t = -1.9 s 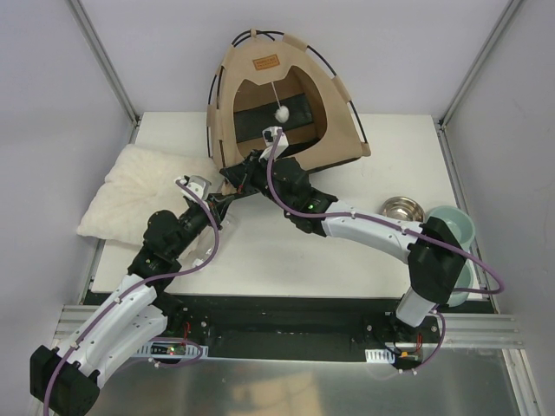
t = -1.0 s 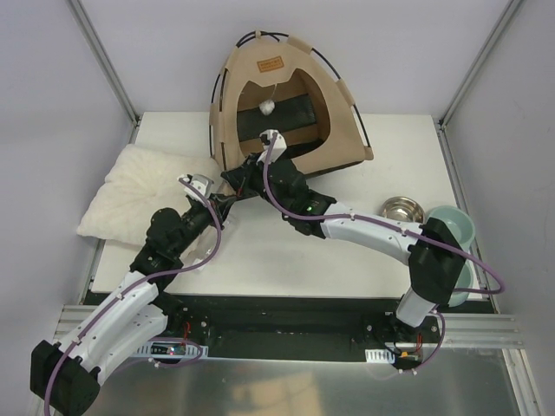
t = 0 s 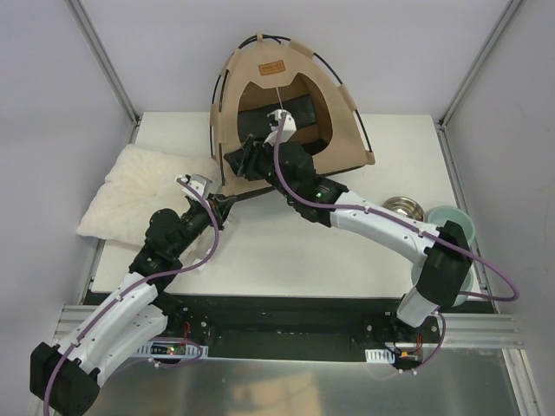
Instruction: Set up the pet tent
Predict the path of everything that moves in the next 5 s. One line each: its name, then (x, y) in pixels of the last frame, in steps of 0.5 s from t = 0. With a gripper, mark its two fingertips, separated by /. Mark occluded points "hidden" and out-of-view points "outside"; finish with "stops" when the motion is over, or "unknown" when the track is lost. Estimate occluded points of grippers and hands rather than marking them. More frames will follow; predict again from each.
tan pet tent: (287, 117) (287, 117) (286, 117) (286, 118) (287, 119) (294, 124) (301, 141) (301, 154) (301, 154) (301, 151) (298, 149)
robot's left gripper: (234, 195)/(235, 195) (234, 195)/(235, 195) (232, 195)/(233, 195) (225, 195)/(226, 195) (226, 197)/(227, 197) (214, 194)/(232, 201) (203, 184)/(228, 188) (232, 181)/(254, 186) (262, 193)/(279, 201) (271, 185)/(275, 188) (259, 176)/(268, 185)
robot's right gripper: (226, 156)/(237, 155) (213, 158)/(226, 156) (214, 156)/(215, 156) (219, 155)/(220, 155) (217, 161)/(218, 161) (229, 177)/(229, 177) (256, 208)/(266, 206) (292, 211)/(315, 209) (325, 201)/(349, 206) (336, 201)/(357, 210) (339, 201)/(361, 212)

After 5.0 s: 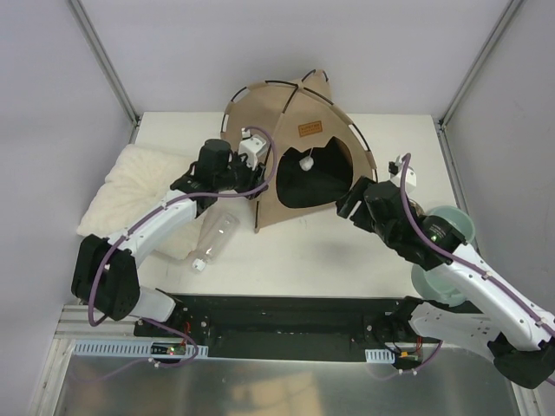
white fluffy cushion: (154, 200) (154, 200) (154, 200) (154, 200) (151, 198) (150, 195) (162, 181) (207, 146) (312, 159) (354, 183) (332, 200)
clear plastic bottle: (215, 241) (215, 241) (215, 241) (215, 241) (216, 245) (218, 249) (219, 250) (215, 246) (205, 238) (193, 229) (174, 215)
robot's left gripper: (260, 177)/(269, 185) (224, 163)/(251, 180) (164, 171)/(202, 178) (101, 198)/(144, 189) (93, 209)/(136, 199) (92, 214)/(135, 204) (95, 213)/(138, 205) (105, 207)/(147, 205) (176, 187)/(210, 192) (227, 172)/(255, 178) (251, 172)/(268, 177)
robot's right gripper: (339, 202)/(361, 212) (333, 182)/(362, 198) (255, 175)/(284, 182) (181, 188)/(213, 190) (185, 199)/(213, 200) (194, 193)/(194, 193) (182, 166)/(183, 166) (220, 110)/(221, 110) (366, 128)/(366, 128) (371, 164)/(372, 163) (351, 175)/(352, 175)

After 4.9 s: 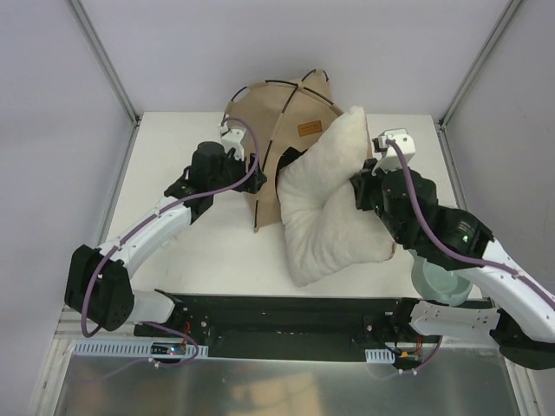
white fluffy cushion: (335, 201) (320, 197) (313, 196) (313, 199) (314, 199) (313, 194) (309, 198) (306, 203) (307, 203) (310, 202) (316, 202)
clear plastic bottle: (176, 217) (166, 207) (153, 195) (137, 181) (119, 174) (114, 171) stops
robot's left gripper: (248, 171)/(266, 177) (254, 172)/(265, 176) (257, 173)/(268, 178) (259, 172)/(268, 175) (261, 173)/(267, 175) (262, 172)/(263, 173) stops
robot's right gripper: (355, 175)/(356, 174) (330, 170)/(331, 170) (313, 174)/(314, 174) (311, 179)/(311, 179) (318, 179)/(318, 179) (315, 169)/(316, 170) (305, 170)/(306, 170) (299, 174)/(299, 174) (299, 171)/(303, 172) (302, 162)/(317, 166) (313, 159)/(340, 166)

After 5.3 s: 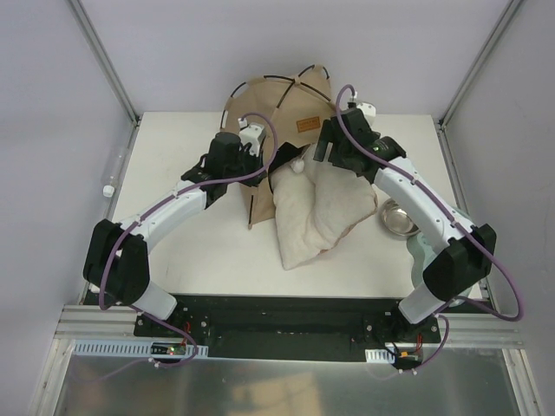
white fluffy cushion: (321, 202) (323, 202) (323, 202) (323, 199) (319, 189) (314, 185) (313, 185) (312, 185) (309, 181) stops
robot's right gripper: (322, 154)/(353, 161) (327, 147)/(362, 149) (289, 209)/(318, 198) (291, 209)/(298, 207) (300, 177)/(300, 177) (286, 167)/(289, 169) (302, 158)/(328, 168) (328, 182)/(357, 189) (330, 169)/(330, 169) (320, 155)/(321, 154) (312, 150)/(343, 150)

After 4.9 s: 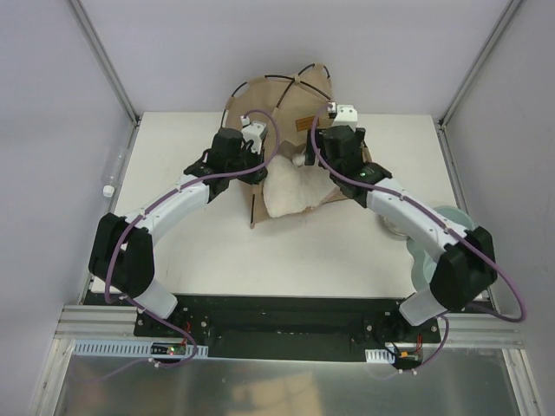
white fluffy cushion: (308, 179) (305, 178) (304, 176) (304, 168) (303, 165) (302, 165) (299, 166) (292, 171) stops
steel bowl: (402, 216) (402, 216) (402, 216) (402, 216) (402, 216) (402, 216) hidden (402, 216) (402, 216) (402, 216) (377, 195)
mint green double feeder: (443, 256) (443, 256) (443, 256) (443, 256) (443, 256) (443, 256) (443, 256) (443, 256) (443, 256) (443, 256) (421, 218)
robot's left gripper: (267, 171)/(268, 172) (267, 172)/(268, 172) (267, 172)/(268, 173) (267, 171)/(269, 171) (267, 170)/(268, 171) (267, 166)/(269, 167) (261, 165)/(262, 166) (231, 158)/(245, 163) (223, 150)/(250, 158) (222, 147)/(249, 155) (220, 145)/(248, 152)
robot's right gripper: (312, 149)/(342, 149) (293, 186)/(321, 182) (304, 186)/(305, 186) (306, 157)/(307, 158) (299, 162)/(299, 162) (291, 162)/(313, 167) (324, 164)/(351, 173) (391, 189)/(414, 209) (438, 210)/(454, 236) (425, 193)/(441, 215) (394, 166)/(411, 183)

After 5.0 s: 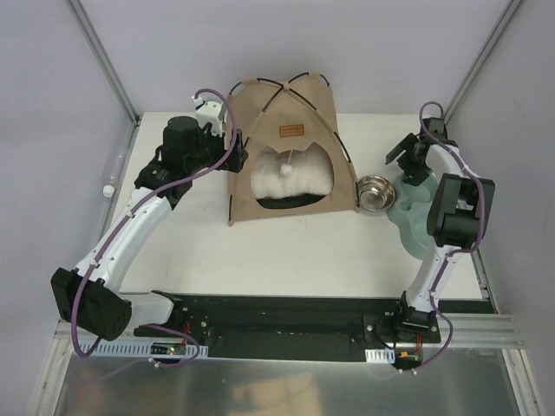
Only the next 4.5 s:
steel bowl: (375, 193) (371, 191) (371, 191) (370, 189) (367, 177) (380, 171) (431, 190) (426, 222) stops
robot's left gripper: (220, 145)/(248, 153) (220, 144)/(248, 152) (215, 145)/(244, 153) (210, 146)/(240, 153) (209, 147)/(239, 154) (205, 147)/(235, 155) (203, 149)/(233, 156) (203, 153)/(233, 160) (202, 153)/(233, 160) (178, 147)/(211, 147)
robot's right gripper: (388, 164)/(406, 180) (392, 160)/(409, 179) (367, 189)/(376, 211) (371, 194)/(375, 212) (372, 190)/(372, 190) (382, 178)/(382, 178) (441, 213)/(442, 213) (435, 234)/(435, 234) (432, 228)/(438, 249) (441, 210)/(452, 238)

